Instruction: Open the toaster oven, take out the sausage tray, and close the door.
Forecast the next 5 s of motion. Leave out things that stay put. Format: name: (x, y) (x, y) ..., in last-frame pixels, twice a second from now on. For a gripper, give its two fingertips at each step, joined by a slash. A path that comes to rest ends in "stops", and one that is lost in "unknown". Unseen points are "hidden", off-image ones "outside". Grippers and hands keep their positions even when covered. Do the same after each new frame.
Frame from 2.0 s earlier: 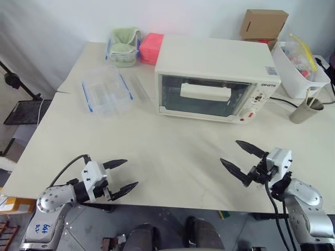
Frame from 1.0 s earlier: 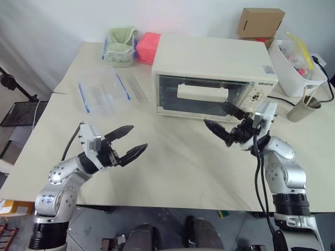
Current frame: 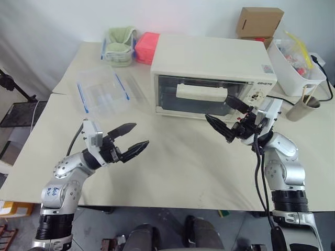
glass oven door with white handle: (200, 97) (197, 112) (198, 117) (194, 131) (190, 135) stops
metal baking tray: hidden (202, 80) (202, 80) (202, 80) (202, 80) (202, 80) (199, 79) (199, 79) (199, 81) (198, 106) (202, 121)
red sausage: hidden (199, 78) (199, 78) (199, 78) (199, 78) (199, 78) hidden hidden (195, 77) (202, 102) (207, 123)
red sausage: hidden (206, 79) (206, 79) (206, 79) (206, 79) (206, 79) hidden hidden (203, 80) (212, 108) (217, 124)
red sausage: hidden (221, 81) (221, 81) (221, 81) (221, 81) (221, 81) (217, 80) hidden hidden (228, 108) (233, 124)
left gripper: (137, 124)/(149, 141) (140, 94)/(147, 104) (162, 96)/(163, 101) (168, 117)/(168, 119) (162, 131)/(164, 135) (138, 121)/(154, 138) (140, 117)/(159, 133) (151, 90)/(169, 106) (160, 81)/(175, 97) (162, 85)/(176, 98) (149, 104)/(161, 109)
right gripper: (224, 97)/(205, 115) (218, 126)/(202, 149) (218, 129)/(202, 153) (253, 149)/(233, 170) (238, 115)/(218, 139) (206, 81)/(188, 102) (202, 87)/(193, 93) (191, 84)/(190, 87) (190, 87)/(190, 90) (194, 118)/(195, 122) (198, 132)/(200, 138)

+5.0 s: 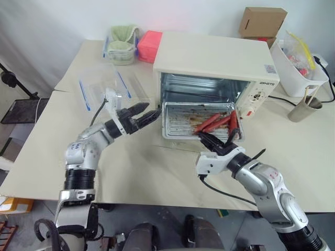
glass oven door with white handle: (190, 135) (190, 135) (190, 135) (190, 135) (190, 135) (190, 135) (191, 134) (195, 120) (201, 100) (205, 97) (205, 97)
metal baking tray: (202, 121) (194, 124) (191, 128) (191, 124) (176, 125) (142, 135) (113, 140) (105, 140) (124, 142) (154, 143) (170, 148)
red sausage: (207, 123) (200, 124) (198, 128) (196, 124) (179, 124) (142, 135) (108, 144) (97, 146) (113, 147) (142, 145) (163, 149)
red sausage: (217, 124) (210, 124) (208, 127) (206, 122) (187, 122) (151, 130) (116, 137) (101, 139) (118, 141) (149, 143) (172, 149)
red sausage: (233, 124) (226, 122) (223, 124) (222, 118) (199, 117) (160, 126) (123, 131) (108, 133) (125, 137) (157, 141) (181, 149)
left gripper: (149, 104)/(161, 109) (162, 116)/(162, 120) (168, 128)/(166, 131) (168, 130)/(166, 133) (154, 133)/(152, 136) (124, 146)/(124, 149) (102, 155)/(103, 158) (95, 156)/(96, 159) (109, 155)/(109, 158) (135, 149)/(133, 153) (152, 148)/(149, 151)
right gripper: (198, 132)/(200, 138) (193, 136)/(195, 140) (191, 140)/(193, 144) (191, 136)/(191, 145) (202, 137)/(199, 148) (227, 143)/(226, 146) (238, 142)/(238, 144) (232, 131)/(232, 133) (244, 119)/(241, 127) (247, 140)/(239, 157) (252, 150)/(242, 171)

